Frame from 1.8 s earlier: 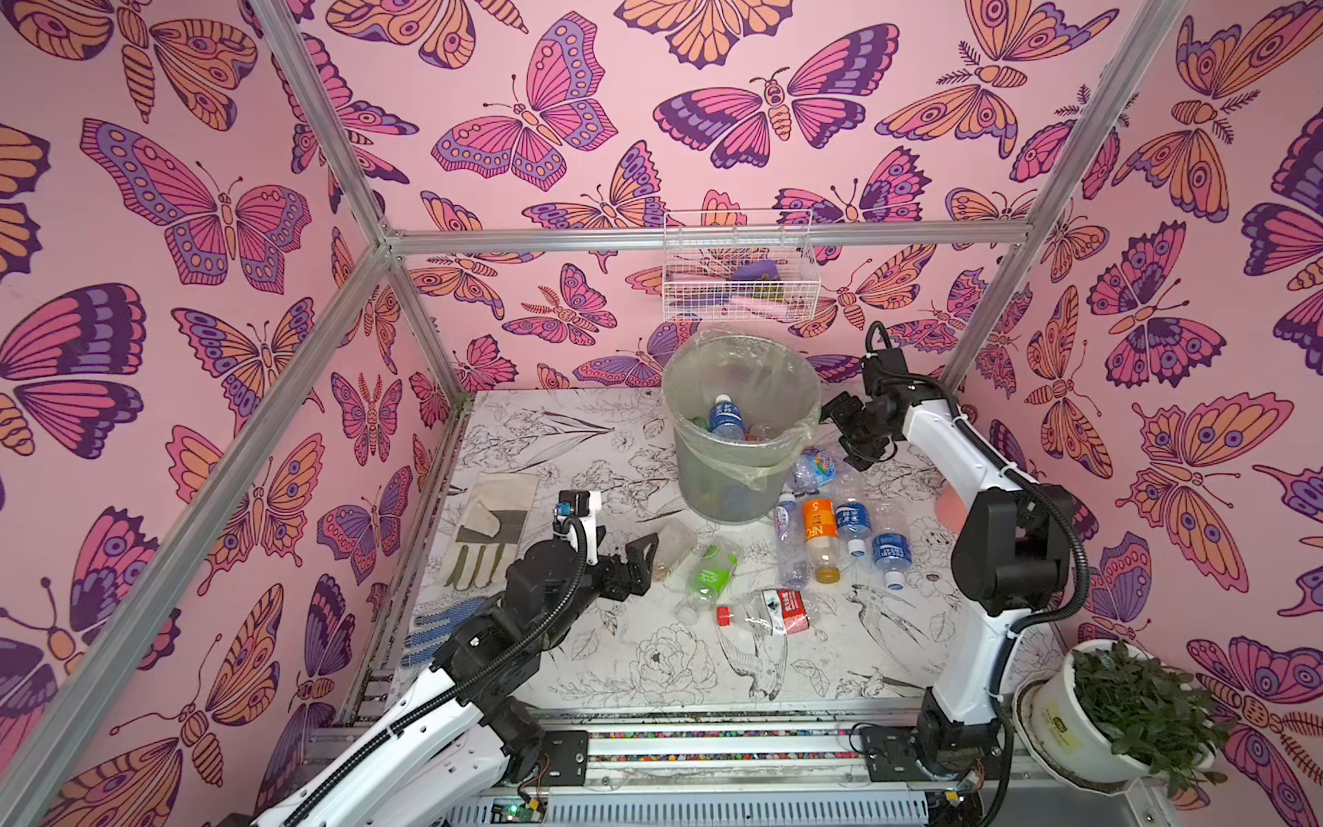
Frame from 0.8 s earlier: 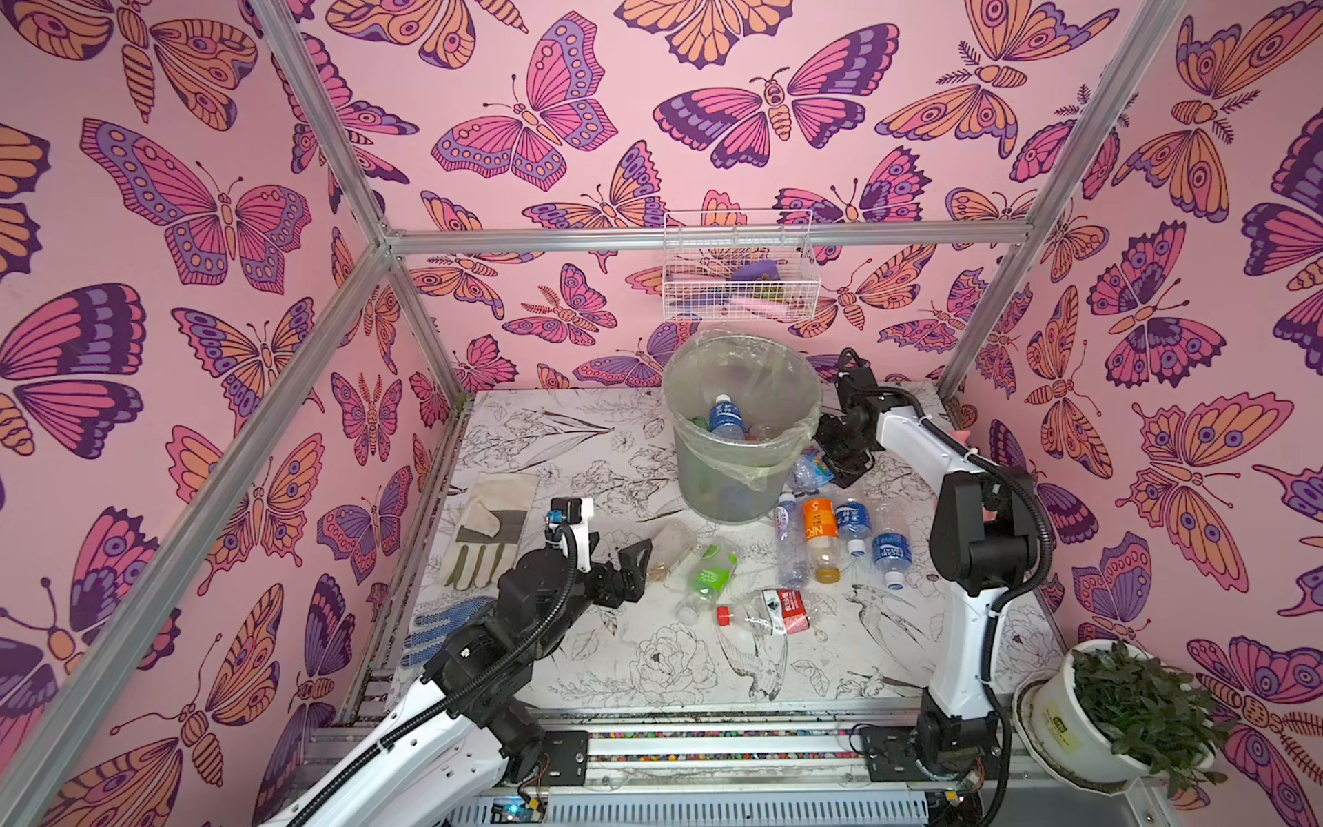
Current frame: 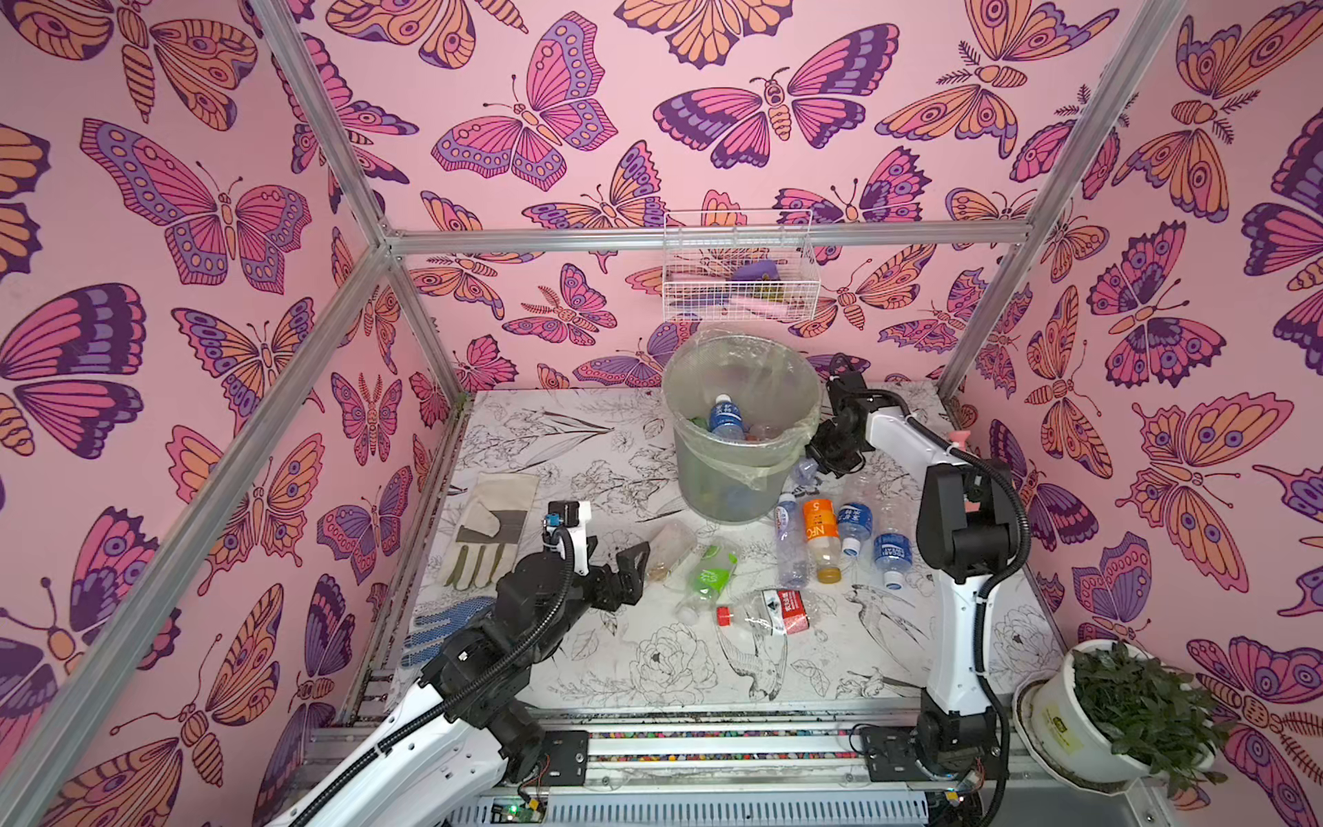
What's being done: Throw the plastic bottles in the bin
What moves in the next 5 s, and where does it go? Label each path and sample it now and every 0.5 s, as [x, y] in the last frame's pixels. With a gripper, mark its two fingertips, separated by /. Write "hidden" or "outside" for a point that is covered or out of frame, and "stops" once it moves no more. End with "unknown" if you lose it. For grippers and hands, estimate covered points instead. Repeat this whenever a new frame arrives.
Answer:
clear bottle with blue cap: [812, 469] [812, 469] [830, 430] [820, 381] [785, 360] [761, 344] [756, 353] [754, 368] [755, 378] [756, 385] [754, 389]
robot's left gripper: [597, 539]/[648, 546] [596, 539]/[647, 545] [597, 540]/[648, 546] [602, 542]/[653, 547] [602, 542]/[653, 547] [602, 542]/[653, 547] [602, 542]/[653, 548] [600, 543]/[651, 549] [601, 544]/[652, 549] [605, 548]/[657, 553] [615, 558]/[668, 564]
robot's right gripper: [808, 461]/[814, 469] [813, 461]/[817, 466] [853, 418]/[859, 424] [834, 395]/[844, 396] [769, 401]/[776, 397] [748, 376]/[756, 372] [748, 385]/[756, 382] [739, 386]/[777, 375] [743, 382]/[782, 371] [749, 380]/[788, 369] [764, 396]/[819, 386]

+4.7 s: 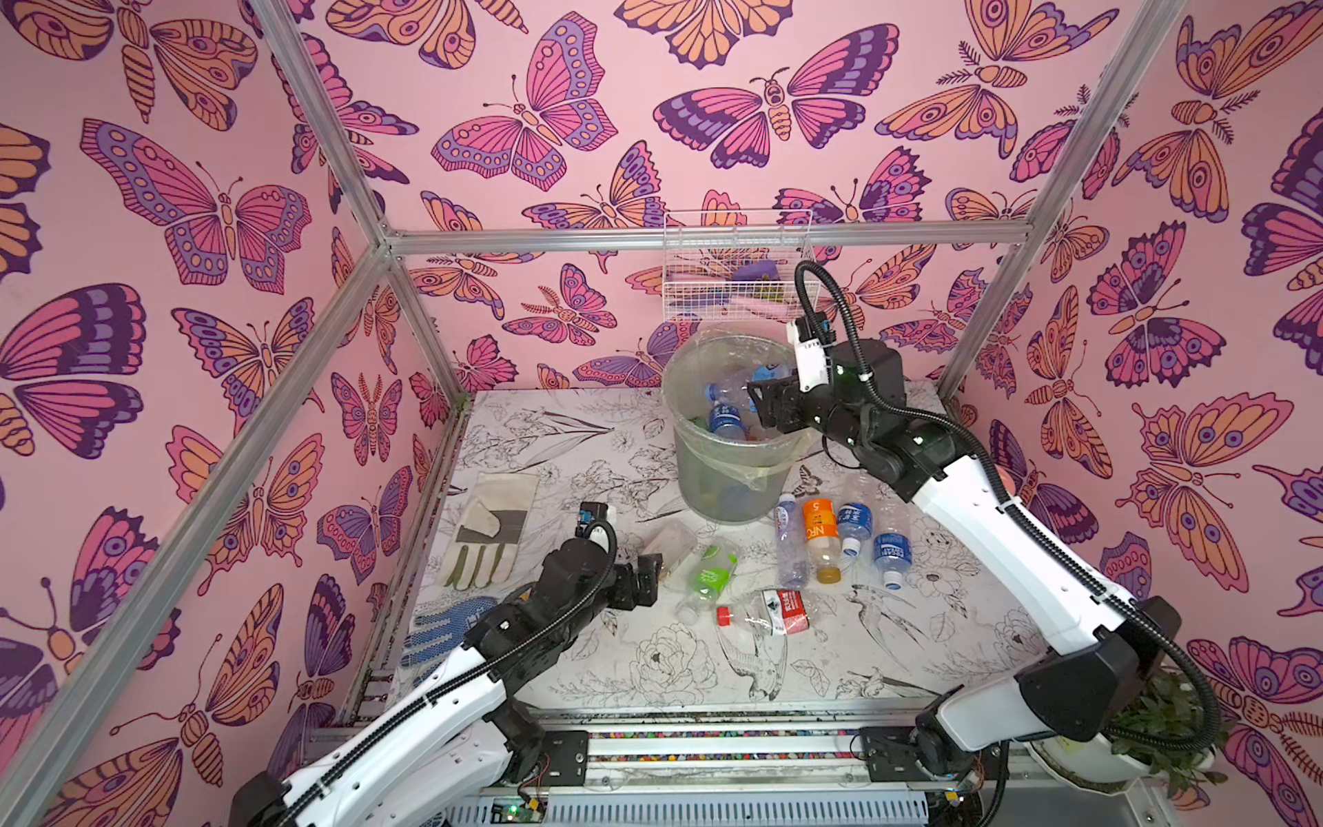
clear unlabelled bottle: [666, 550] [666, 550] [665, 549] [658, 539] [662, 505] [695, 409] [727, 313] [738, 385] [722, 414] stops
robot's left gripper: [608, 553]/[660, 558] [618, 551]/[670, 556] [637, 556]/[681, 561] [647, 561]/[676, 566] [631, 501]/[657, 507] [614, 407]/[647, 417] [692, 310]/[725, 325] [698, 346]/[757, 376] [641, 346]/[709, 380] [622, 420]/[684, 447] [627, 502]/[681, 520]
robot's right gripper: [748, 386]/[791, 375] [799, 403]/[855, 401] [817, 420]/[872, 422] [823, 425]/[877, 430] [831, 428]/[885, 435] [839, 425]/[894, 434] [842, 424]/[897, 433] [846, 425]/[900, 434] [840, 432]/[893, 441] [839, 462]/[892, 476] [866, 484]/[917, 510]

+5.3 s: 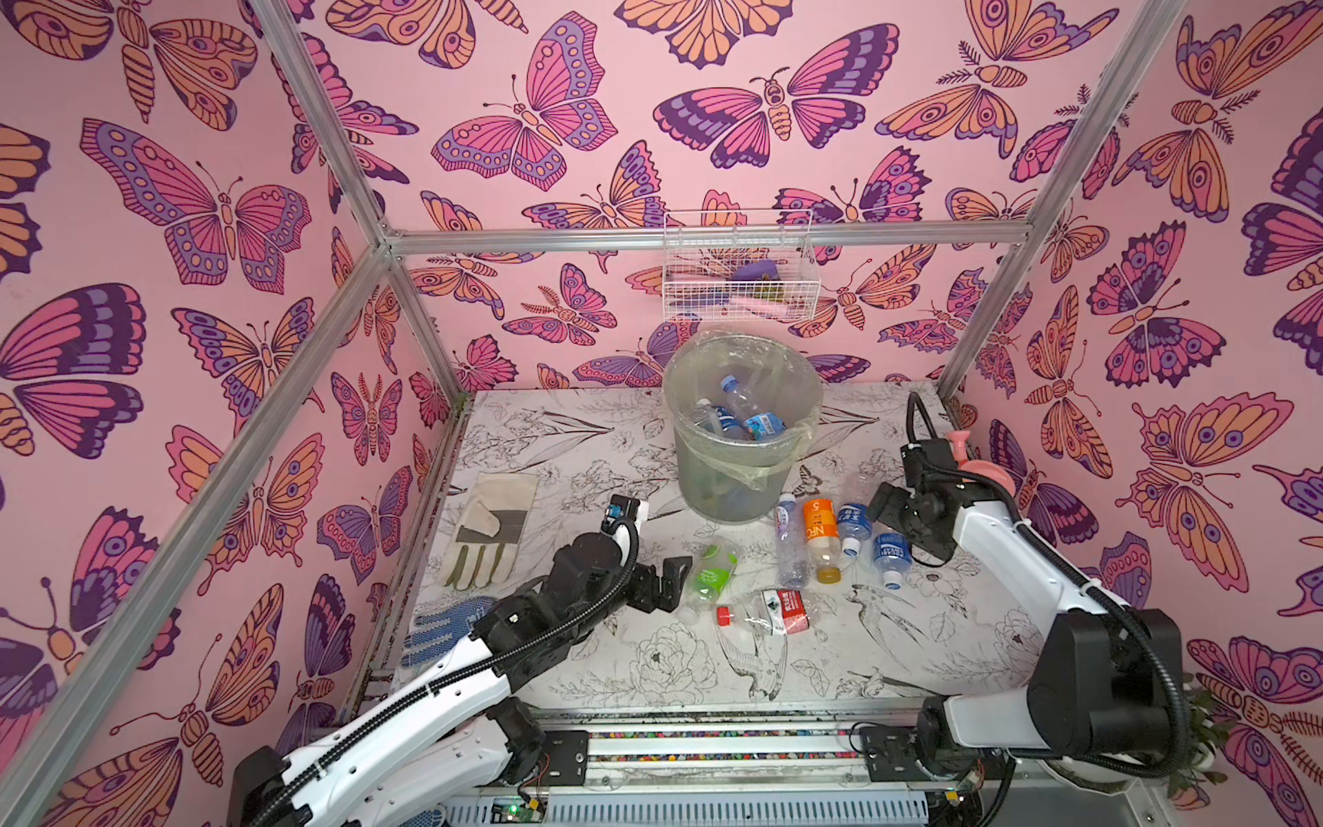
blue-label bottle with white cap: [891, 546] [891, 546] [893, 546] [894, 539] [901, 523] [919, 477] [943, 416] [933, 347] [836, 316] [793, 375] [776, 406]
robot's right gripper: [877, 512]/[928, 541] [881, 532]/[925, 555] [885, 541]/[912, 555] [894, 539]/[902, 543] [895, 522]/[909, 530] [903, 481]/[918, 489] [922, 415]/[936, 422] [935, 349]/[948, 354] [809, 313]/[825, 313] [738, 360]/[790, 357] [758, 344]/[814, 339]

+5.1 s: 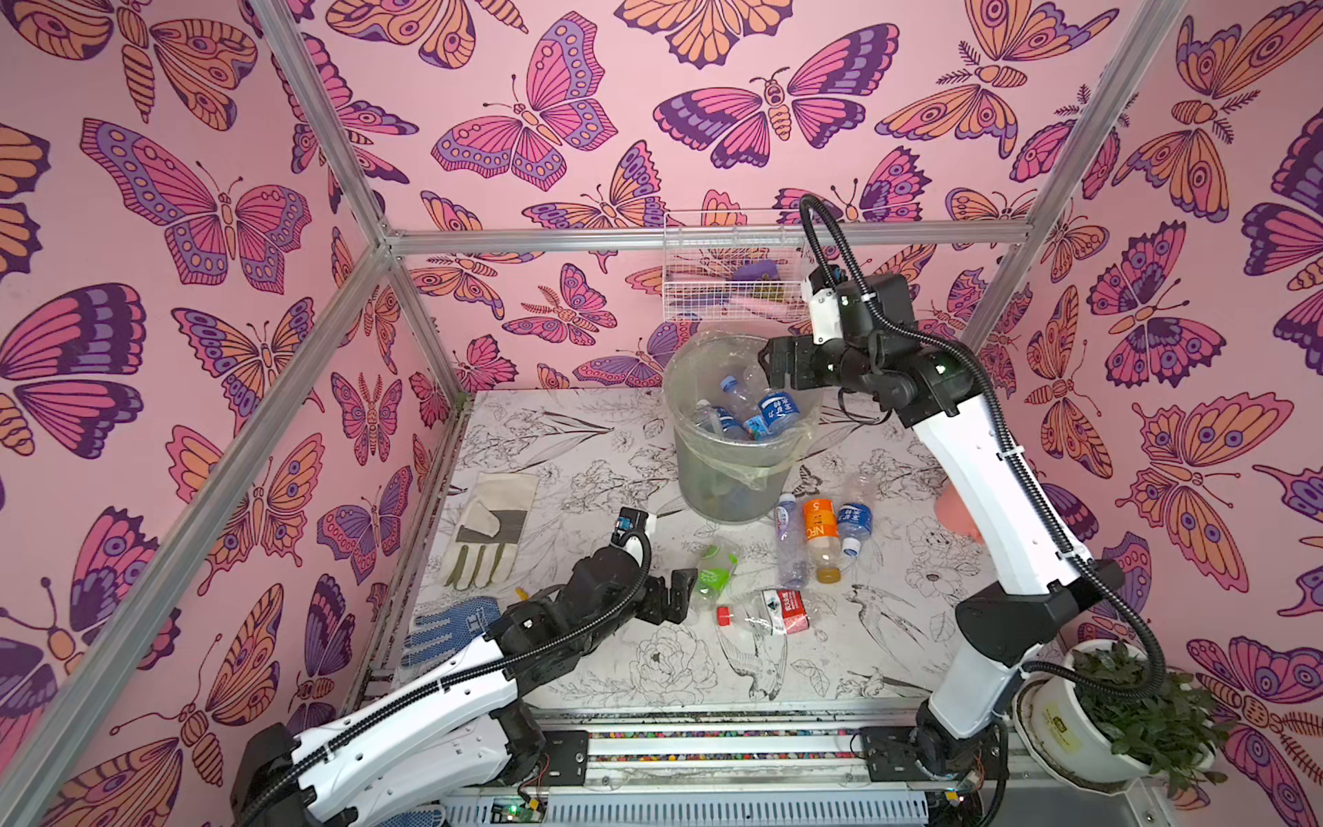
green-label bottle: [713, 575] [715, 575] [717, 573] [718, 572] [719, 571] [713, 562] [697, 544] [687, 514] [702, 440] [723, 376] [737, 358]
robot's left gripper: [643, 558]/[696, 573] [667, 559]/[716, 576] [693, 564]/[736, 580] [700, 567]/[740, 582] [700, 579]/[734, 592] [702, 579]/[727, 589] [688, 569]/[714, 579] [657, 518]/[686, 528] [655, 436]/[689, 450] [698, 390]/[731, 409] [730, 356]/[761, 373]
robot's right gripper: [759, 356]/[815, 350] [817, 365]/[880, 361] [850, 417]/[913, 422] [864, 458]/[924, 470] [862, 473]/[919, 489] [865, 469]/[920, 487] [863, 468]/[917, 487] [872, 467]/[926, 488] [867, 477]/[919, 499] stops

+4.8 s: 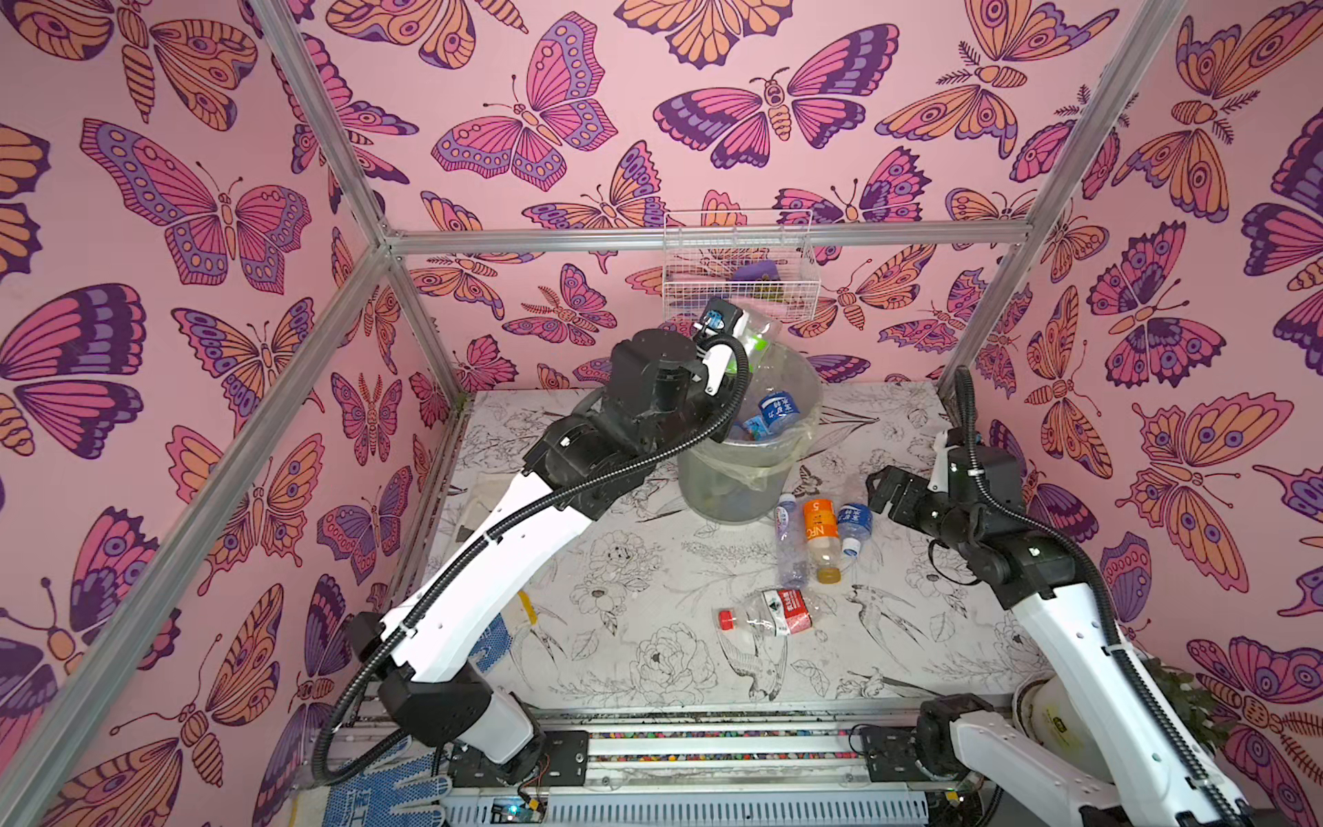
green-label bottle: [742, 347] [728, 374] [714, 396] stops
red-label bottle with red cap: [769, 612] [769, 612] [769, 612] [769, 612] [769, 612] [769, 612] [769, 612] [768, 607] [764, 592] [790, 547] [844, 477]
robot's left gripper: [720, 361]/[752, 379] [708, 375]/[759, 395] [700, 331]/[764, 356] [674, 369]/[739, 399] [630, 437]/[692, 462] [602, 502]/[660, 518] [576, 513]/[634, 527] [568, 516]/[626, 528] [574, 514]/[631, 526] [578, 511]/[635, 523] [591, 512]/[647, 523]
robot's right gripper: [869, 479]/[921, 500] [871, 481]/[922, 503] [869, 481]/[920, 504] [848, 492]/[897, 506] [777, 601]/[817, 569] [769, 658]/[792, 602] [779, 649]/[796, 597] [779, 633]/[788, 604] [775, 608]/[777, 603] [783, 577]/[787, 571] [840, 496]/[847, 489]

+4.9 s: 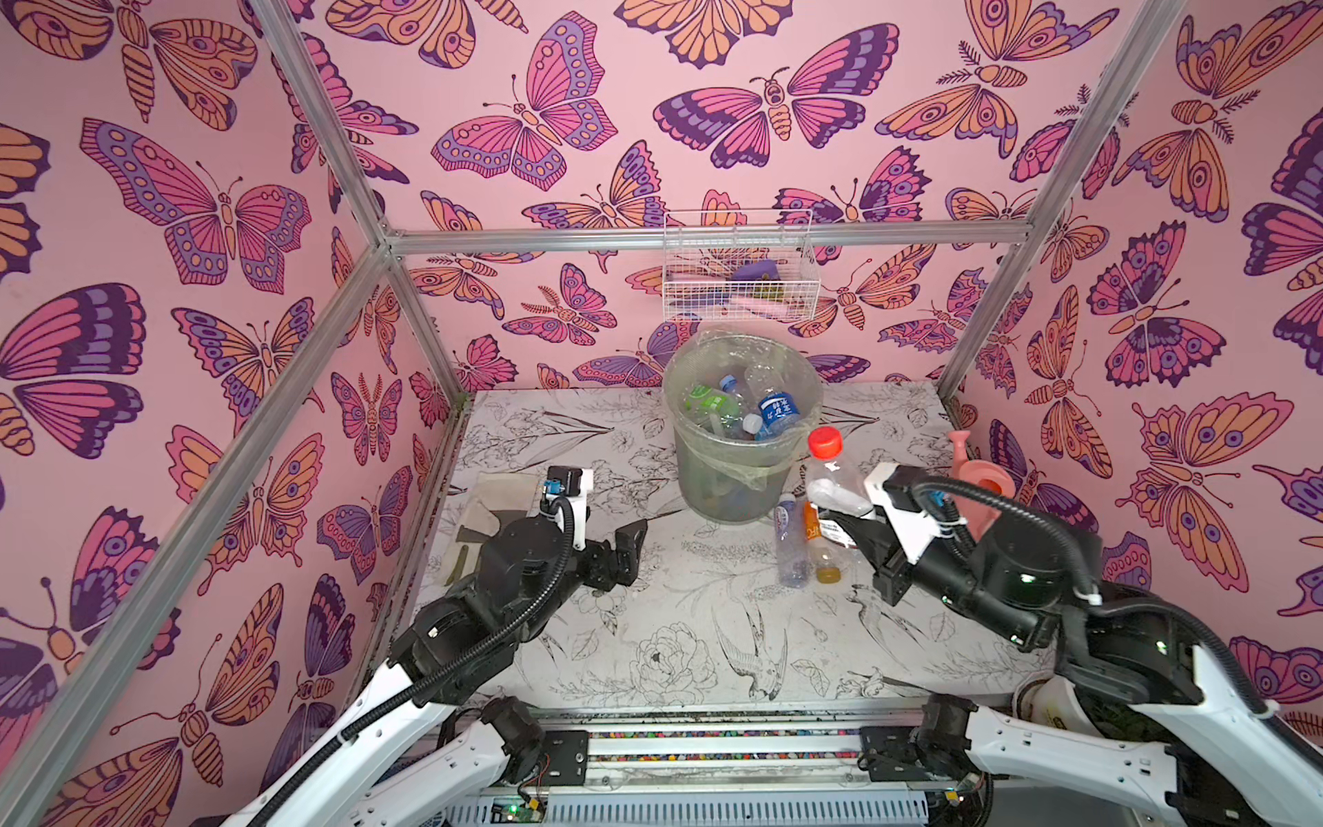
red-label bottle with red cap: [837, 492] [872, 416] [858, 347] [849, 287] [783, 338] [727, 387] [713, 385] stops
robot's left gripper: [590, 511]/[646, 523] [595, 522]/[649, 531] [597, 529]/[649, 537] [594, 535]/[644, 542] [594, 535]/[644, 542] [597, 532]/[647, 538] [630, 536]/[680, 552] [695, 566]/[746, 586] [744, 570]/[794, 581] [772, 568]/[811, 576] [784, 559]/[823, 566]
robot's right gripper: [829, 512]/[834, 505] [860, 441]/[867, 433] [841, 378]/[850, 371] [824, 320]/[834, 313] [789, 329]/[799, 326] [775, 352]/[833, 339] [817, 373]/[879, 363] [865, 422]/[923, 436] [899, 446]/[953, 475] [916, 466]/[967, 501] [914, 477]/[963, 514]

